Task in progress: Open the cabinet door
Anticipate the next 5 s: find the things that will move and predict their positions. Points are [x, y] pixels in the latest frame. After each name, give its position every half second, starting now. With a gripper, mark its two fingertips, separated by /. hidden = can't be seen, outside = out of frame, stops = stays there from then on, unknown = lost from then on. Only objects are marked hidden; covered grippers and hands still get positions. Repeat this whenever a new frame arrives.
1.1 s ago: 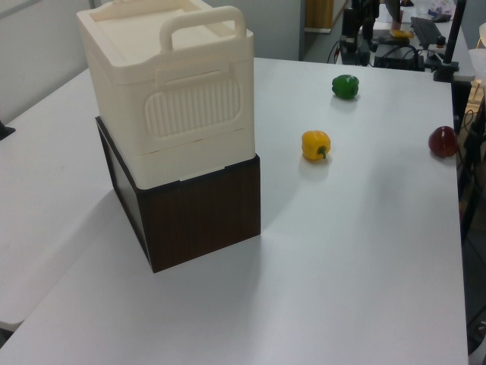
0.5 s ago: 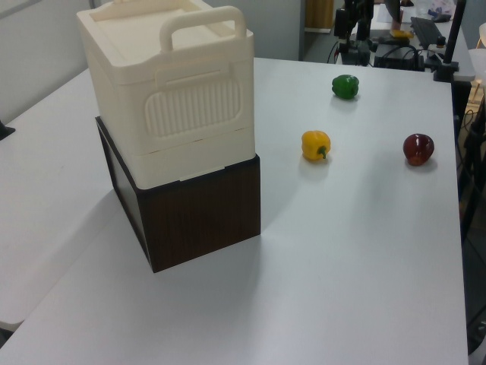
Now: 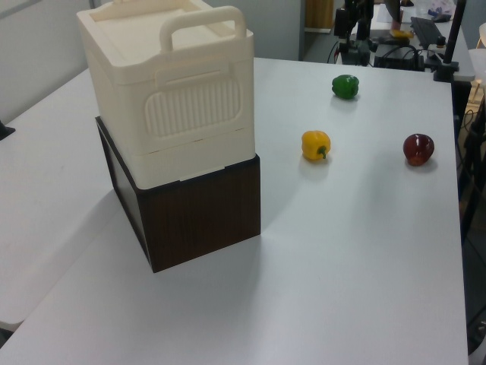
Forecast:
gripper: [363, 39]/[346, 52] [360, 40]/[348, 53] [339, 47]/[337, 55] [307, 52]/[316, 62] [271, 68]/[283, 83] [255, 84]/[263, 96] [250, 89]/[255, 98] [249, 97]/[251, 101] [249, 97]/[251, 100] [263, 93]/[264, 96] [292, 80]/[293, 83]

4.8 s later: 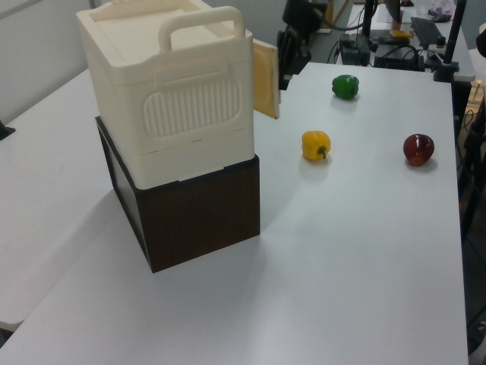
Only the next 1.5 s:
cream cabinet door: [248, 71] [260, 61] [264, 54] [264, 50]
gripper: [280, 86]/[281, 89] [313, 72]/[317, 77] [343, 50]/[343, 64] [363, 41]/[350, 54]

